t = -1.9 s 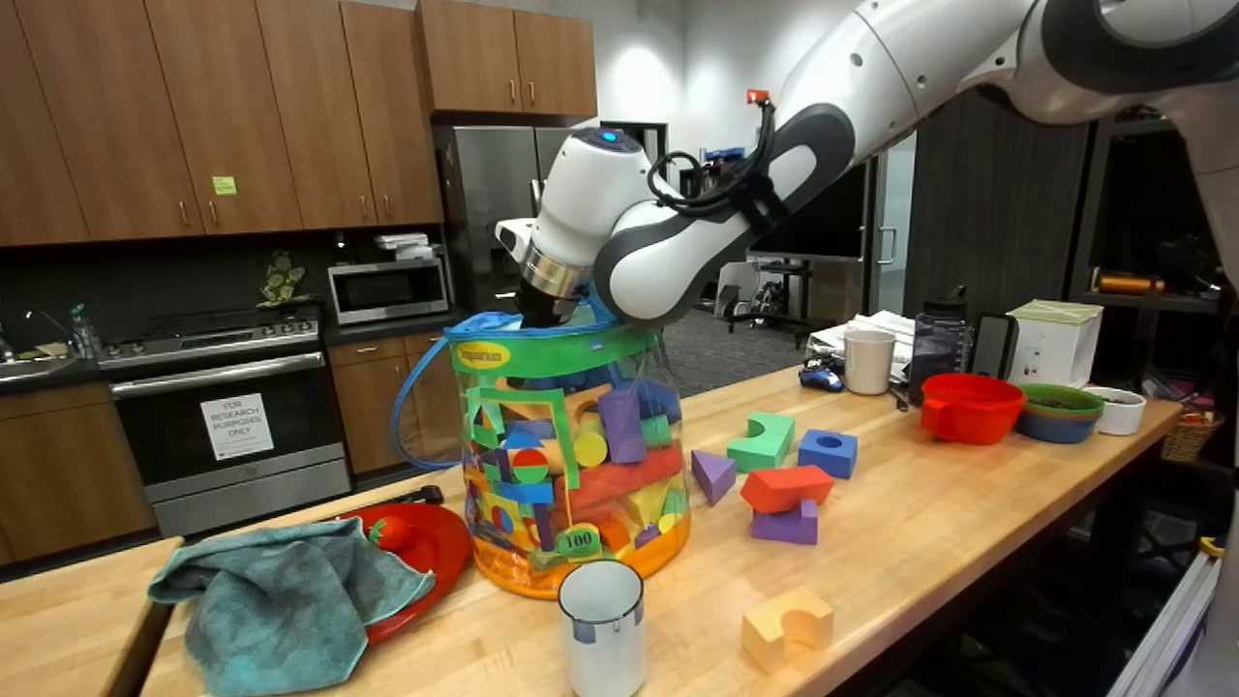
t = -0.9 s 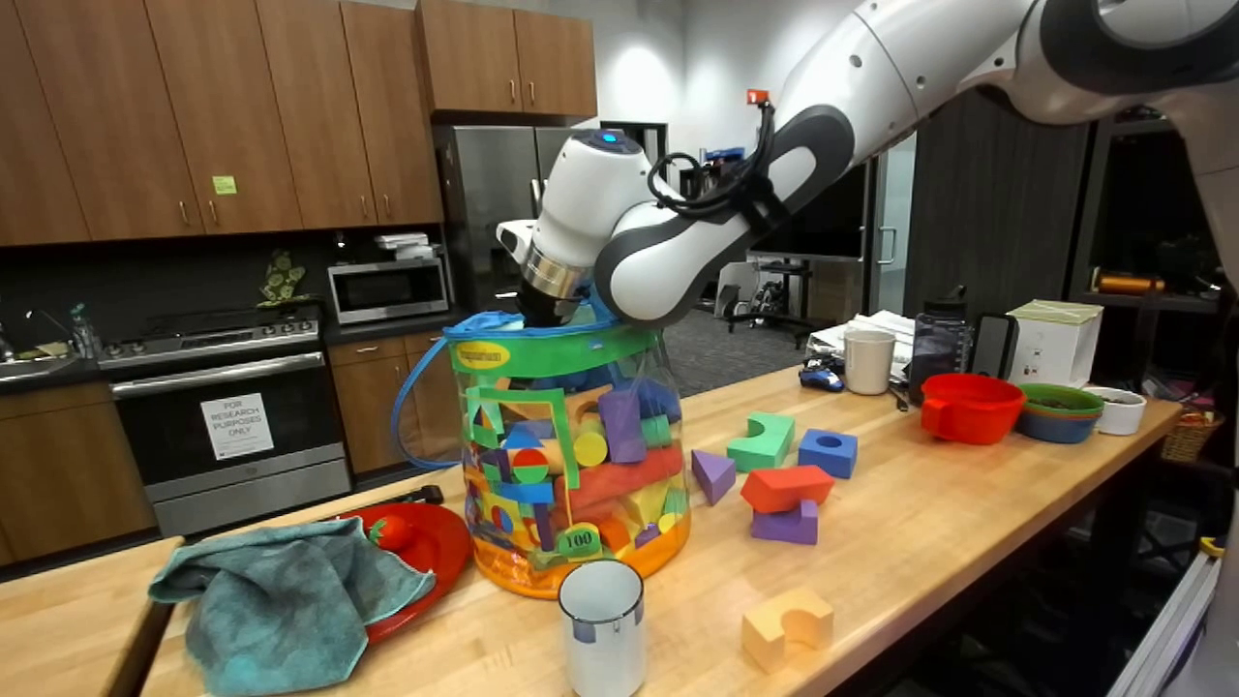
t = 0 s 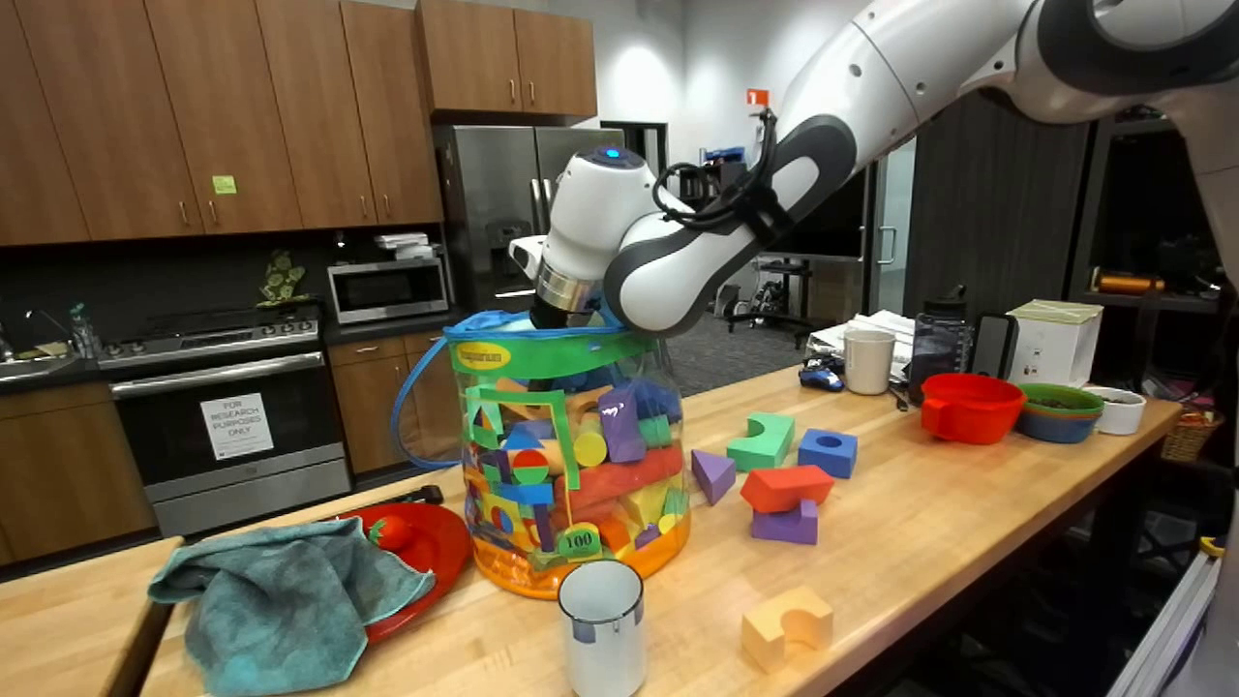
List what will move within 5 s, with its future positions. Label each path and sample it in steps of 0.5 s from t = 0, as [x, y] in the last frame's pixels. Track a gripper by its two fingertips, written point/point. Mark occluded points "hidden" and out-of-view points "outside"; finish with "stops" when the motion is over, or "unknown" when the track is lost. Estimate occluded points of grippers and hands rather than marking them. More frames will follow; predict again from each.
blue cylinder block: hidden hidden hidden hidden hidden hidden [520, 285] [563, 281] [605, 276] [638, 290] [663, 356]
gripper: [542, 362]/[534, 404] [543, 376]/[535, 415] [540, 381]/[535, 405] [537, 378]/[533, 399] [516, 350]/[511, 369] [509, 291]/[503, 309] [528, 275]/[517, 289] [596, 233]/[583, 242] [627, 243]/[614, 251] [646, 274]/[636, 283] [671, 343]/[661, 352]

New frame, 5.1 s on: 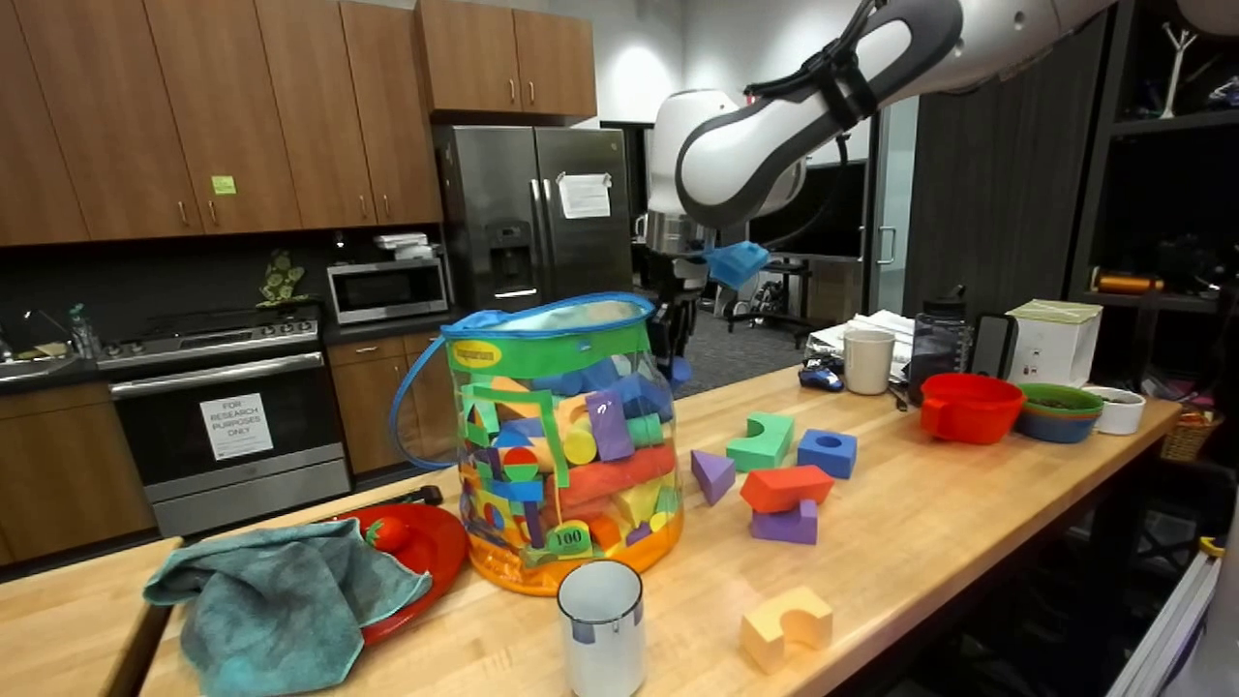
blue cylinder block: [670, 374] [633, 412] [610, 434] [629, 453] [649, 475] [672, 496] [665, 498] [648, 504] [628, 511] stops
clear bag of toy blocks: [565, 445] [513, 457] [474, 467] stops
red plate: [370, 573] [316, 591] [273, 608] stops
teal cloth: [285, 604] [216, 629] [163, 649] stops
toy strawberry: [387, 534] [323, 554] [271, 571] stops
gripper: [675, 366]/[665, 376] [632, 401]/[620, 413] [616, 420]/[605, 433] [638, 438]/[629, 454] [654, 456]/[643, 478] [658, 446]/[639, 486] [652, 451]/[628, 489] [652, 452]/[628, 490] [638, 408]/[618, 444] [614, 345]/[596, 379] [604, 301]/[588, 335]

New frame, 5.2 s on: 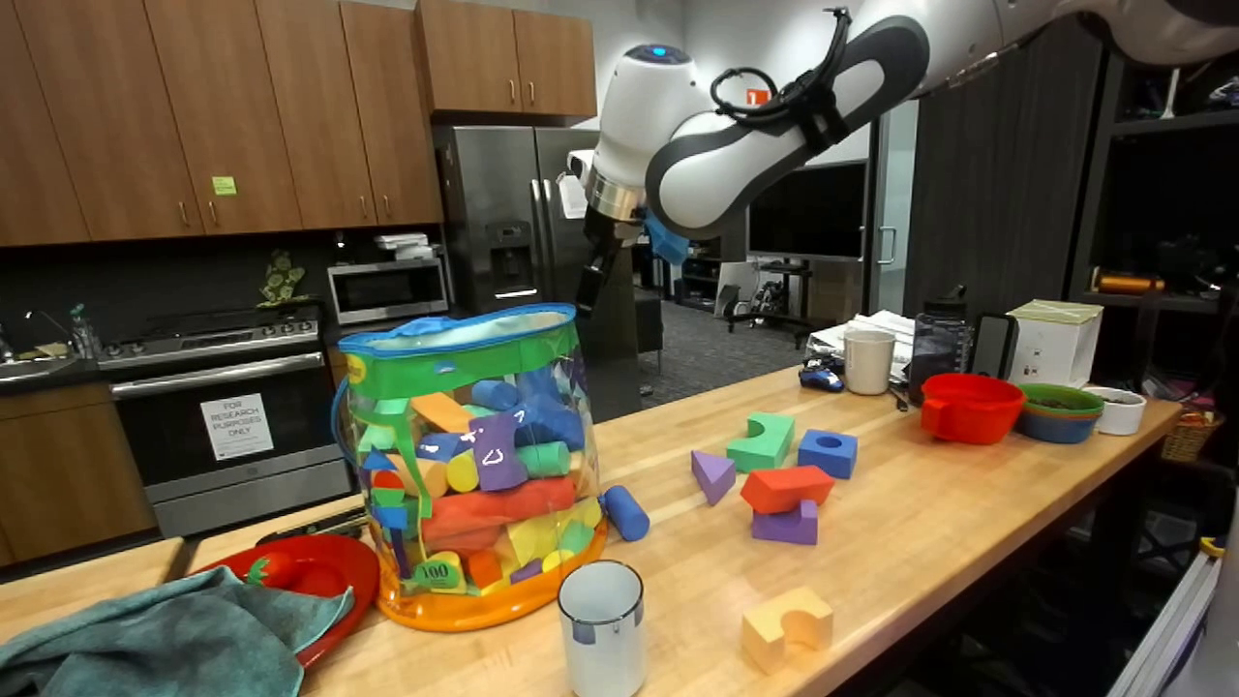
blue cylinder block: [623, 513] [623, 513] [623, 513] [623, 513] [623, 513] [637, 510] [657, 505] [676, 500] [686, 498] [694, 497] [701, 496]
clear bag of toy blocks: [474, 467] [474, 467] [474, 467] [474, 467] [473, 468] [492, 460] [518, 448] [544, 436] [557, 432] [565, 430] [573, 428]
gripper: [600, 281]/[585, 316] [566, 235]/[552, 275] [532, 257]/[513, 297] [517, 300]/[495, 338] [540, 303]/[523, 342] [575, 298]/[561, 337] [605, 292]/[594, 331] [641, 299]/[632, 339] [678, 306]/[671, 349] [642, 297]/[625, 338] [616, 274]/[599, 315]

